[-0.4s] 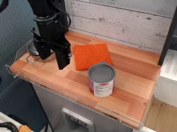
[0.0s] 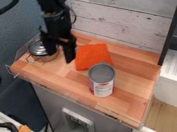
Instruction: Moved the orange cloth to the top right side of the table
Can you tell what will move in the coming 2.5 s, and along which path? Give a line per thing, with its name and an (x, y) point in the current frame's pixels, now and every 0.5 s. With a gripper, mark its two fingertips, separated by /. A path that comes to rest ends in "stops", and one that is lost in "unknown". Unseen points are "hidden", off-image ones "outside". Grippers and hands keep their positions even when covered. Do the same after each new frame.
orange cloth: (93, 56) (93, 56) (93, 56) (95, 56) (125, 64) (133, 67)
black robot gripper: (52, 54)/(69, 63) (72, 43)/(89, 49) (82, 50)/(99, 55) (88, 55)/(104, 60) (117, 62)/(134, 69) (125, 65)/(142, 73)

